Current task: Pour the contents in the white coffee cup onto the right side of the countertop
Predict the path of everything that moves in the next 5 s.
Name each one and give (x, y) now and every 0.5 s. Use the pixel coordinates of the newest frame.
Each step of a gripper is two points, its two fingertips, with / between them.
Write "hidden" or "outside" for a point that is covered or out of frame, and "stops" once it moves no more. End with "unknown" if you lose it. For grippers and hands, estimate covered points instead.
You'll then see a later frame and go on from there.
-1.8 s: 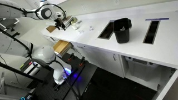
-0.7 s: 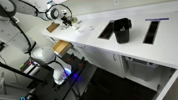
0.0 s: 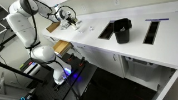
white paper coffee cup: (74, 27) (74, 27) (74, 27) (74, 27) (74, 27) (74, 27) (75, 26) (76, 26) (77, 25) (79, 25) (81, 24)
gripper: (76, 25)/(72, 25) (76, 24)/(72, 24) (76, 24)/(72, 24) (76, 24)/(72, 24) (77, 25)/(73, 25) (77, 26)/(75, 26) (76, 25)/(76, 25) (76, 24)/(76, 24) (78, 23)/(78, 23) (80, 22)/(80, 22) (82, 21)/(82, 21)

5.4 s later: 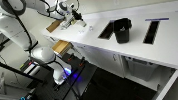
white paper coffee cup: (82, 23) (84, 26) (86, 29) (87, 31) (85, 30) (85, 31) stops
gripper: (83, 20)/(83, 20) (83, 21)/(83, 21) (84, 26)/(84, 26) (86, 28)/(86, 29) (84, 28)/(84, 28) (84, 28)/(84, 29) (86, 30)/(86, 30) stops

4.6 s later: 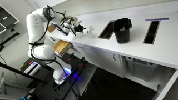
white paper coffee cup: (87, 31) (87, 31) (86, 31) (86, 31) (86, 31) (86, 31) (85, 31) (84, 30) (82, 29) (81, 27) (84, 26)
gripper: (86, 29)/(86, 29) (85, 29)/(85, 29) (85, 29)/(85, 29) (85, 29)/(85, 29) (85, 29)/(85, 29) (85, 29)/(85, 29) (84, 27)/(84, 28) (83, 28)/(83, 29) (80, 26)/(80, 27) (80, 25)/(80, 25) (83, 24)/(83, 24)

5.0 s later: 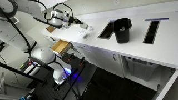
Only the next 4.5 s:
white paper coffee cup: (84, 26) (84, 26) (86, 26) (89, 26) (92, 26) (95, 27) stops
gripper: (83, 24)/(83, 24) (83, 23)/(83, 23) (87, 24)/(87, 24) (90, 24)/(90, 24) (94, 24)/(94, 24) (97, 26)/(97, 26) (97, 27)/(96, 26) (98, 26)/(95, 24) (95, 22)/(92, 20) (90, 18)/(87, 16)

